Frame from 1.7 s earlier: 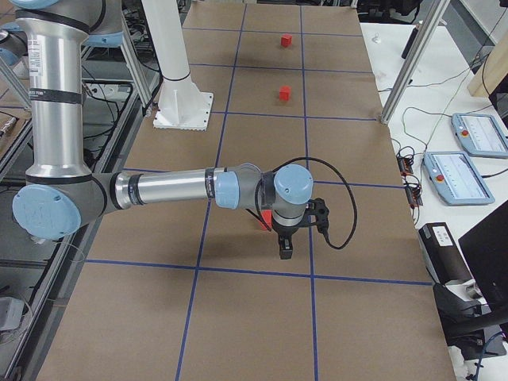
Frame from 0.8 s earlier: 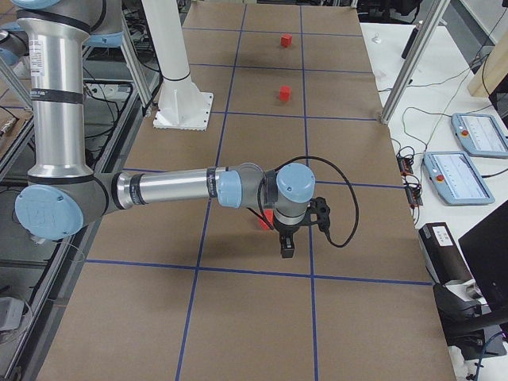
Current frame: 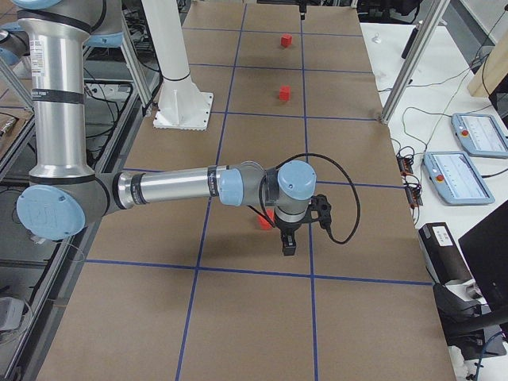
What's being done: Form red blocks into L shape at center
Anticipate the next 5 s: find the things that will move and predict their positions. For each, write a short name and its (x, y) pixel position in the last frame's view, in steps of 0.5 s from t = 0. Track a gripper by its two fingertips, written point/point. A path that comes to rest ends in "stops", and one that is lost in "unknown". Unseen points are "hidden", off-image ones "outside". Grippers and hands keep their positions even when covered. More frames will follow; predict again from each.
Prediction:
red block: (284, 94) (284, 94) (284, 94) (284, 94) (284, 94) (284, 94) (284, 94) (287, 96) (292, 100) (298, 104) (297, 108)
robot's left gripper: (304, 14)/(302, 21) (291, 50)/(290, 58) (292, 70)/(292, 79) (290, 79)/(288, 88) (286, 83)/(284, 92) (285, 87)/(283, 96) (285, 90)/(284, 98) (285, 92)/(286, 98) (292, 99)/(294, 105) (297, 104)/(299, 110) (296, 108)/(297, 115)

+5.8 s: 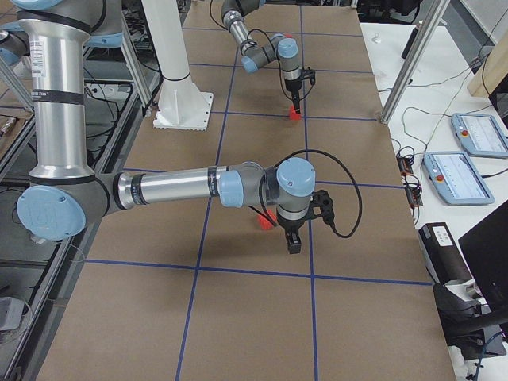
red block: (266, 220) (266, 220) (266, 220) (266, 220) (266, 220) (266, 220) (267, 220) (268, 221) (284, 196) (300, 171) (291, 142)
robot's left gripper: (297, 103)/(298, 114) (312, 81)/(315, 90) (318, 48)/(322, 55) (316, 29)/(319, 35) (316, 23)/(318, 29) (315, 24)/(317, 30) (315, 24)/(317, 30) (315, 24)/(317, 31) (315, 25)/(317, 31) (314, 23)/(316, 30) (312, 16)/(311, 24)
robot's right gripper: (286, 221)/(291, 248) (286, 214)/(294, 240) (276, 220)/(289, 243) (269, 205)/(282, 225) (262, 202)/(275, 220) (258, 207)/(271, 225) (257, 210)/(269, 227) (260, 215)/(267, 227) (268, 211)/(275, 222) (295, 172)/(301, 182) (294, 127)/(298, 136)

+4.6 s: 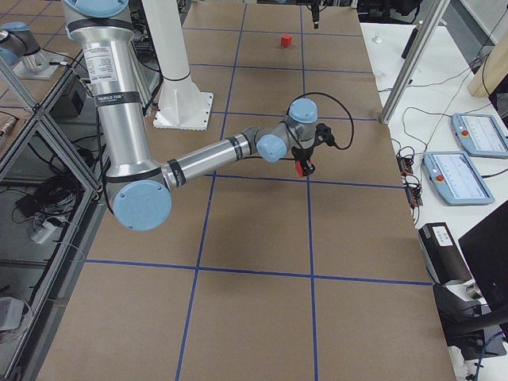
red block: (302, 167) (289, 138) (275, 108) (274, 103) (276, 104) (281, 109) (284, 110) (284, 110) stops
robot's right gripper: (298, 164)/(304, 174) (291, 121)/(294, 130) (271, 102)/(273, 110) (270, 98)/(270, 105) (275, 103)/(275, 110) (279, 108)/(279, 115) (280, 108)/(281, 114) (281, 108)/(282, 115) stops

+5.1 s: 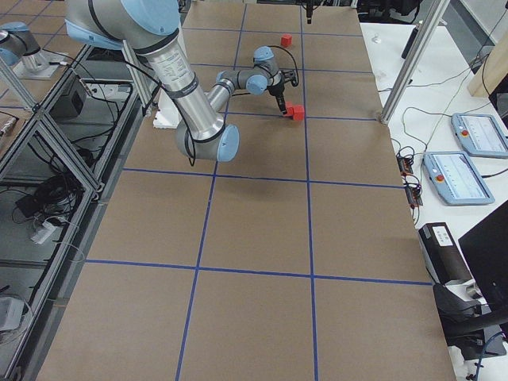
robot's left gripper: (310, 16)/(308, 24) (310, 16)/(308, 24) (310, 16)/(308, 24) (310, 16)/(309, 24) (310, 16)/(308, 24) (310, 16)/(309, 24) (310, 16)/(309, 24) (309, 16)/(308, 24) (303, 16)/(301, 24) (292, 16)/(288, 24) (287, 19)/(282, 25)
robot's right gripper: (284, 107)/(285, 113) (285, 107)/(286, 114) (285, 107)/(287, 114) (285, 108)/(287, 114) (286, 108)/(287, 115) (286, 108)/(288, 115) (286, 106)/(288, 116) (290, 99)/(292, 111) (297, 92)/(300, 105) (303, 96)/(306, 110) (304, 99)/(307, 113)

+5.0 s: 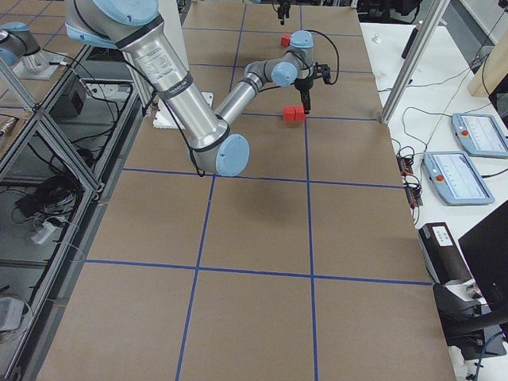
red block: (286, 40) (286, 40) (286, 40) (286, 40) (286, 40) (286, 40) (286, 41) (287, 41) (289, 41) (294, 42) (303, 43)
robot's left gripper: (287, 19)/(282, 25) (287, 26)/(282, 32) (285, 32)/(279, 38) (285, 33)/(279, 39) (287, 33)/(281, 39) (288, 33)/(282, 40) (286, 37)/(280, 43) (285, 38)/(279, 44) (285, 40)/(281, 44) (295, 41)/(291, 45) (308, 39)/(303, 42)

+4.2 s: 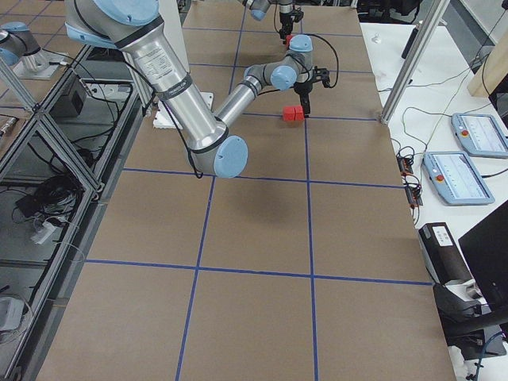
red block: (289, 41) (297, 43) (306, 44) (313, 46) (312, 54) (310, 63) (307, 75) (304, 86) (302, 93) (300, 100) (299, 104)
robot's left gripper: (287, 40)/(284, 44) (299, 40)/(295, 44) (312, 39)/(307, 43) (312, 47)/(306, 51) (313, 54)/(306, 58) (313, 65)/(305, 68) (312, 74)/(303, 75) (306, 88)/(296, 88) (304, 98)/(295, 99) (302, 102)/(292, 102) (301, 103)/(292, 104)
robot's right gripper: (303, 103)/(306, 117) (303, 103)/(306, 117) (303, 103)/(307, 117) (304, 103)/(308, 117) (309, 105)/(312, 120) (320, 122)/(323, 139) (329, 141)/(332, 161) (328, 153)/(330, 174) stops

